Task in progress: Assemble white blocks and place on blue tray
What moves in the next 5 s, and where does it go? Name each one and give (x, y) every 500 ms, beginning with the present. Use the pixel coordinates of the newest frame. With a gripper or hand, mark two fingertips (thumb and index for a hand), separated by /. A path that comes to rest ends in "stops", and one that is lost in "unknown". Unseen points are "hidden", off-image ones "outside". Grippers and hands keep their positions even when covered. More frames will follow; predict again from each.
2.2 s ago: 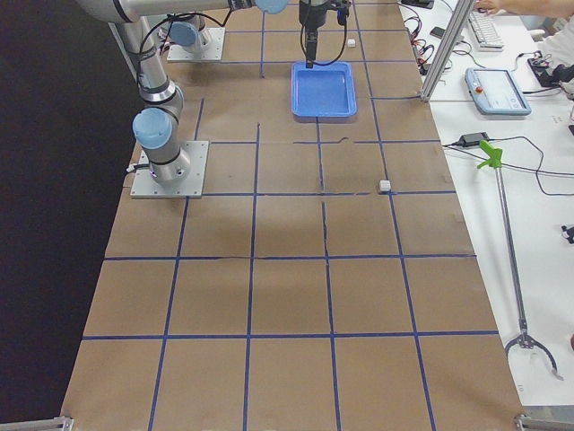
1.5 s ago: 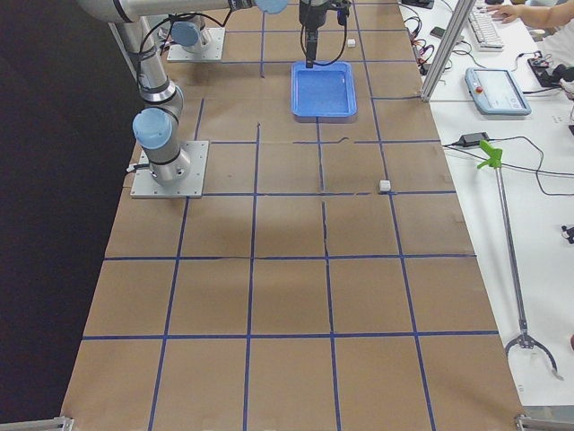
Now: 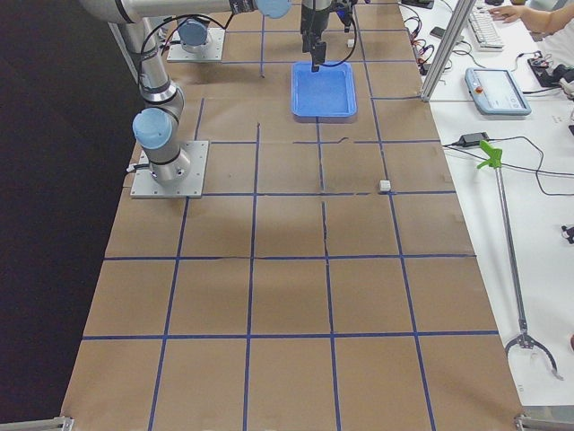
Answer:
white block: (351, 43) hidden hidden hidden hidden (332, 68) (325, 75) (319, 82) (315, 85) stops
robot's left gripper: (347, 23)/(347, 33) (352, 33)/(352, 44) (351, 40)/(350, 48) (351, 42)/(350, 46) (348, 46)/(346, 50) (334, 68)/(329, 71) (322, 80)/(315, 81) (321, 85)/(313, 85) (320, 87)/(310, 87) (329, 77)/(312, 79) (327, 45)/(310, 48)
robot's right gripper: (307, 54)/(315, 72) (308, 66)/(331, 79) (325, 96)/(354, 97) (351, 126)/(378, 123) (359, 154)/(385, 152) (370, 174)/(395, 172) (377, 184)/(400, 182) (376, 186)/(399, 184) (382, 186)/(391, 185) (386, 181)/(395, 180) (383, 159)/(392, 157)

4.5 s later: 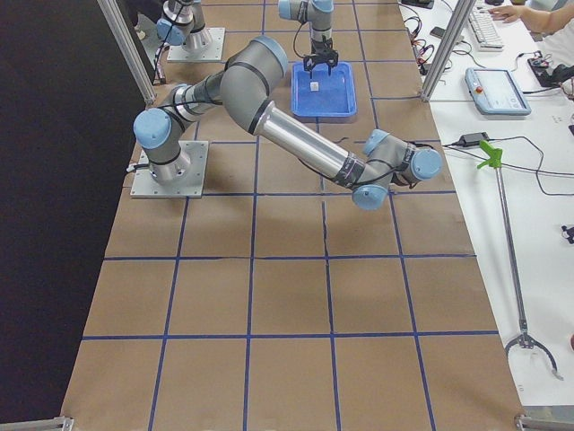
human hand: (503, 22)/(491, 14) (503, 22)/(491, 14) (503, 22)/(491, 14) (503, 22)/(491, 14) (510, 22)/(498, 18) (517, 23)/(506, 22) (515, 25)/(504, 22) (514, 26)/(503, 23) (513, 28)/(503, 25) stops
robot's left gripper: (329, 75)/(312, 77) (326, 42)/(309, 44) (314, 11)/(296, 15) outside/(297, 9) outside/(308, 0) outside outside outside stops
robot's right gripper: (386, 180)/(395, 179) (381, 156)/(391, 155) (355, 123)/(364, 122) (339, 99)/(348, 98) (327, 83)/(335, 82) (316, 88)/(324, 87) (315, 93)/(323, 92) (314, 92)/(321, 91) stops

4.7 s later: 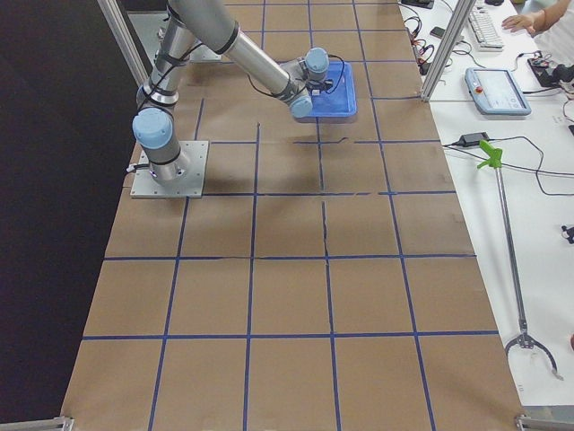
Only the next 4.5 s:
robot's right gripper: (312, 91)/(319, 91) (311, 91)/(318, 90) (310, 91)/(318, 91) (310, 91)/(318, 91) (310, 90)/(319, 90) (310, 91)/(319, 90) (309, 90)/(320, 90) (311, 83)/(332, 84) (318, 73)/(339, 79) (331, 73)/(348, 86)

